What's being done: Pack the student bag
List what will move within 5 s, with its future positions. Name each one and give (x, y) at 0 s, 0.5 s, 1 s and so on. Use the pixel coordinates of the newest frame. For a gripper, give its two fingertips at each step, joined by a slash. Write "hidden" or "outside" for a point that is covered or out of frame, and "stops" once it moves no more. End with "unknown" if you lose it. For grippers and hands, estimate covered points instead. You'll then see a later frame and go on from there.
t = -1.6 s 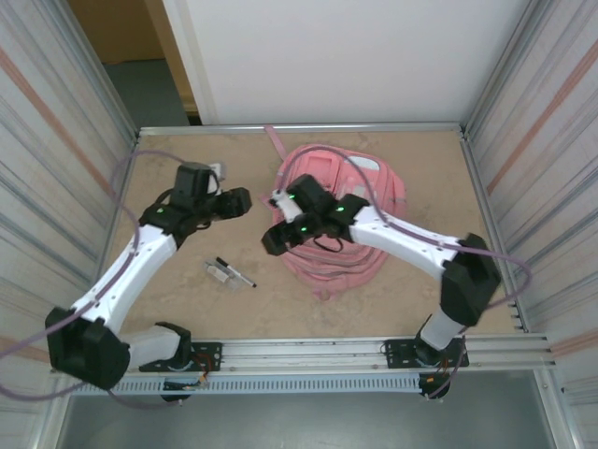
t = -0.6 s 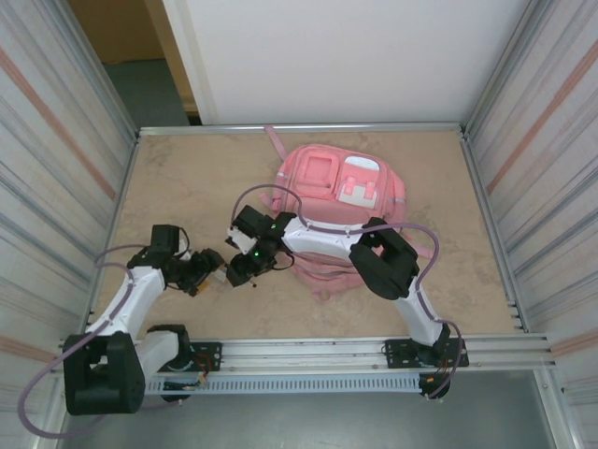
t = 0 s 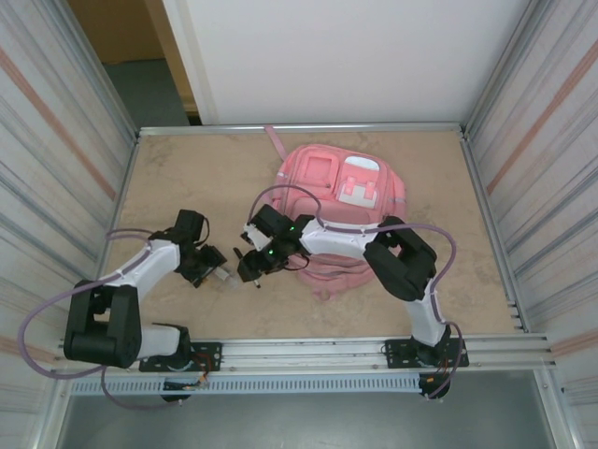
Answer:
pink backpack: (338, 218) (338, 218) (338, 218) (338, 218) (338, 218) (338, 218) (338, 218) (338, 218) (334, 219) (321, 220) (321, 217)
small translucent stationery item: (221, 275) (221, 275) (221, 276) (222, 276) (231, 271) (250, 262) (262, 262) (266, 260) (268, 258) (271, 249) (285, 234)
robot's left gripper: (208, 276)/(222, 264) (206, 277)/(224, 262) (209, 273)/(225, 259) (211, 275)/(222, 265) (219, 272)/(229, 261) (247, 255)/(259, 247) (256, 255)/(268, 248) (259, 253)/(270, 245) (261, 254)/(272, 245) (260, 243)/(271, 233) (276, 229)/(286, 219)
robot's right gripper: (242, 280)/(256, 275) (240, 274)/(254, 269) (241, 272)/(255, 266) (240, 274)/(255, 268) (245, 265)/(262, 261) (311, 244)/(327, 225) (328, 246)/(330, 240) (329, 255)/(332, 242) (323, 236)/(323, 236) (302, 224)/(302, 223) (302, 218)/(302, 218)

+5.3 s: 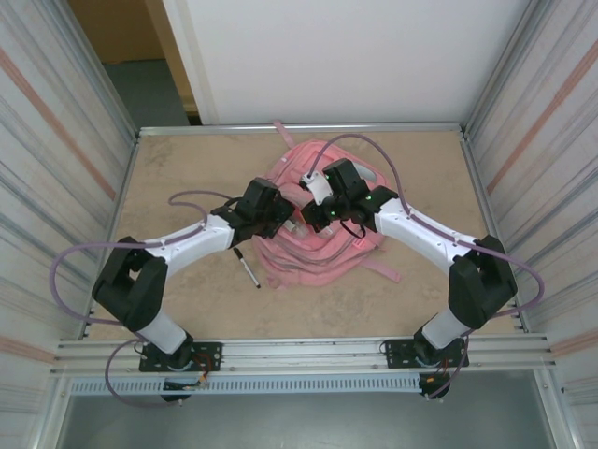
black and white marker pen: (247, 268) (247, 268) (247, 268) (247, 268) (247, 268) (247, 268) (247, 268) (246, 269) (250, 264) (267, 242) (289, 219)
small translucent stationery item: (292, 225) (297, 226) (297, 226) (306, 227) hidden hidden hidden hidden hidden hidden hidden
robot's left gripper: (282, 221)/(292, 209) (274, 227)/(285, 212) (285, 231)/(288, 229) (295, 226)/(296, 226) (303, 213)/(303, 213) (261, 237)/(269, 230) (239, 265)/(249, 258) (244, 267)/(250, 264) (250, 265)/(253, 263) (266, 234)/(268, 233) (290, 211)/(291, 209)

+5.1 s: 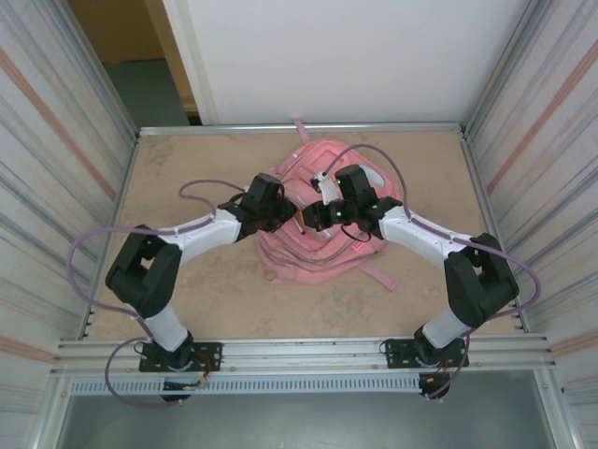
pink backpack: (327, 211) (322, 216) (320, 217) (320, 218) (319, 221) (305, 225) (295, 225) (295, 225) (295, 225) (296, 223) (299, 219)
robot's left gripper: (291, 212)/(295, 208) (282, 221)/(290, 213) (224, 227)/(235, 214) (255, 195)/(272, 188) (273, 211)/(286, 207) (276, 253)/(290, 251) (279, 250)/(295, 251) (271, 243)/(289, 246) (285, 228)/(287, 248) (289, 242)/(282, 259) (291, 247)/(289, 253)
robot's right gripper: (300, 218)/(301, 217) (301, 220)/(302, 219) (282, 244)/(292, 235) (332, 226)/(349, 225) (337, 230)/(347, 235) (325, 213)/(335, 217) (318, 189)/(331, 194) (343, 206)/(358, 210) (362, 202)/(379, 207) (379, 205)/(397, 212) (378, 211)/(395, 217)

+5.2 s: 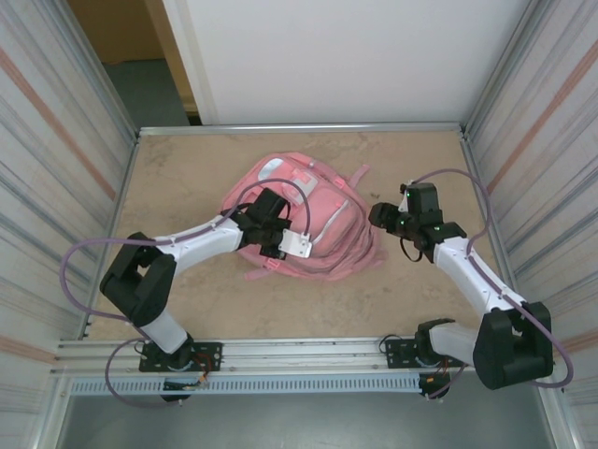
pink backpack: (301, 217) (299, 214) (293, 225) (291, 230) (288, 234) (289, 236) (290, 237) (289, 237) (287, 235) (286, 219) (284, 204)
robot's left gripper: (297, 244)/(297, 245) (307, 242)/(307, 243) (311, 249)/(311, 250) (318, 244)/(318, 245) (321, 241)/(322, 242) (322, 245)/(323, 245) (322, 244)/(323, 245) (322, 246)/(322, 247) (320, 246)/(320, 247) (312, 239)/(312, 239) (257, 202)/(265, 210)
robot's right gripper: (373, 215)/(389, 221) (347, 241)/(356, 242) (347, 212)/(359, 213) (338, 248)/(352, 237) (330, 235)/(342, 237) (324, 243)/(331, 246) (331, 242)/(338, 244) (327, 246)/(334, 247) (333, 247)/(334, 247) (349, 237)/(350, 237) (302, 242)/(303, 242)

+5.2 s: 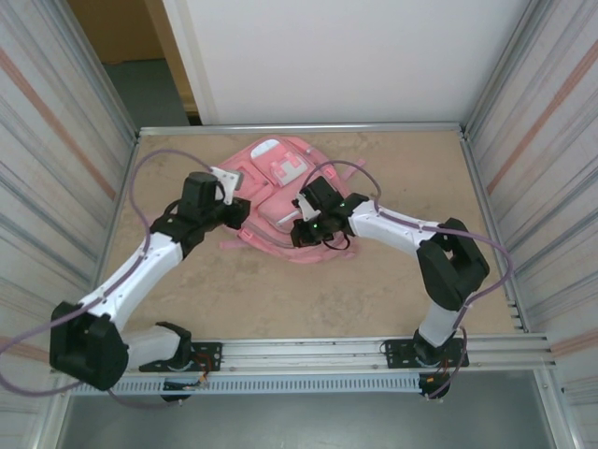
pink backpack: (283, 198) (279, 199) (276, 199) (276, 201) (280, 204) (285, 208) (280, 212) stops
robot's left gripper: (242, 200)/(249, 202) (261, 244)/(275, 237) (266, 232)/(276, 224) (256, 223)/(257, 222) (238, 216)/(239, 215) (224, 216)/(235, 209) (236, 235)/(247, 226) (232, 229)/(233, 228) (229, 225)/(237, 220) (186, 212)/(219, 213) (185, 214)/(216, 220)
robot's right gripper: (294, 243)/(295, 243) (288, 244)/(288, 244) (278, 244)/(278, 243) (295, 240)/(295, 240) (311, 233)/(311, 233) (281, 249)/(281, 249) (256, 262)/(257, 261) (269, 255)/(271, 254) (295, 243)/(306, 234) (381, 188)/(414, 190) (397, 228)/(429, 230)

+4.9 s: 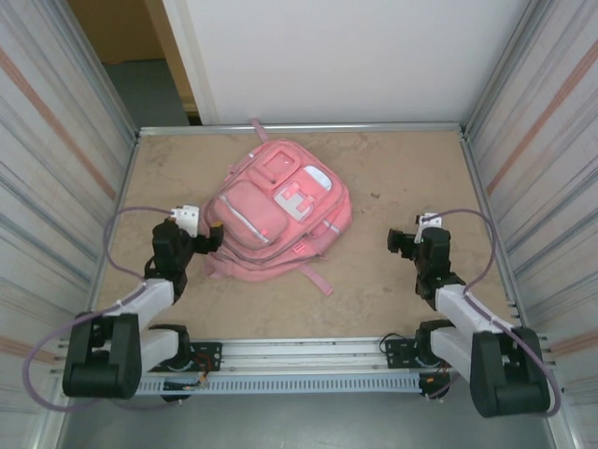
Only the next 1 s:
robot's left gripper: (186, 216)/(218, 221) (188, 212)/(218, 216) (185, 206)/(216, 209)
robot's right gripper: (397, 231)/(429, 233) (399, 211)/(429, 213) (400, 207)/(430, 210)

